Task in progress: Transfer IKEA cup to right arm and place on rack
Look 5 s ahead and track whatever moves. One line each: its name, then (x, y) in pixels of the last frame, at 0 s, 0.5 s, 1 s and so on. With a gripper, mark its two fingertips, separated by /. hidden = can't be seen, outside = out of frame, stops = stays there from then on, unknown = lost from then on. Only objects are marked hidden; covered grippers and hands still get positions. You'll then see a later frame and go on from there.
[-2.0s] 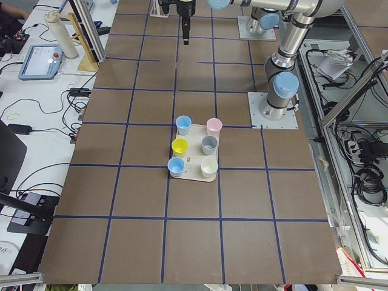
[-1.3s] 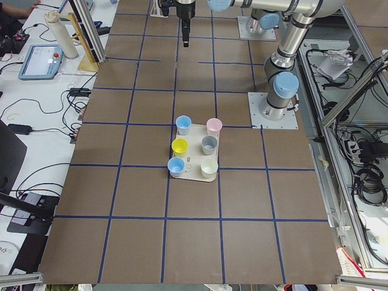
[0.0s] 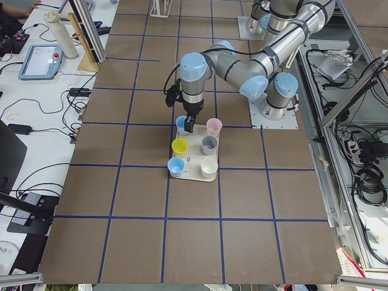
cream plastic cup: (209, 168) (209, 168) (209, 168) (209, 168) (209, 168) (209, 168) hidden hidden (198, 110) hidden hidden
robot's left gripper: (190, 132)/(196, 115) (200, 163)/(206, 145) (201, 181)/(206, 163) (202, 184)/(207, 166) (204, 185)/(208, 169) (206, 181)/(208, 173) (207, 175)/(207, 175) (205, 168)/(205, 167) (196, 134)/(196, 134) (190, 84)/(190, 83) (189, 48)/(189, 48)

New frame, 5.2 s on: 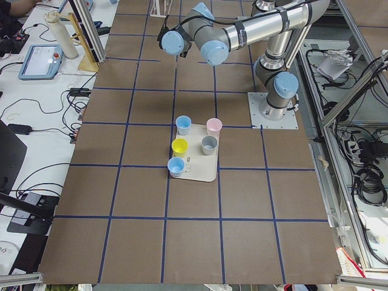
robot's left gripper: (189, 41)/(189, 41) (189, 15)/(189, 14) outside outside outside outside outside stops

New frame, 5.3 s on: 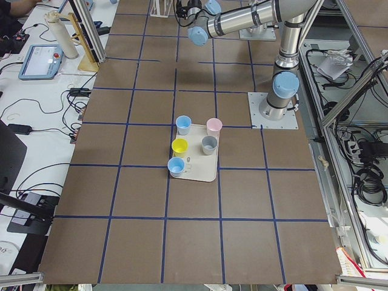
robot's left gripper: outside outside (188, 5)/outside (185, 35)/(183, 18) (188, 60)/(188, 43) (183, 62)/(184, 46) (181, 48)/(183, 35) (180, 46)/(182, 34) (180, 45)/(182, 33) (177, 45)/(178, 33) (180, 49)/(182, 37)

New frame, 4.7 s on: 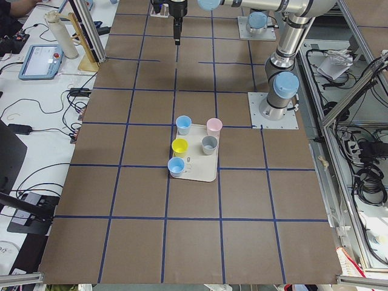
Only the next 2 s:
robot's left gripper: (178, 45)/(179, 33) (179, 53)/(180, 41) (178, 49)/(180, 37) (170, 50)/(172, 38) (181, 46)/(183, 34)

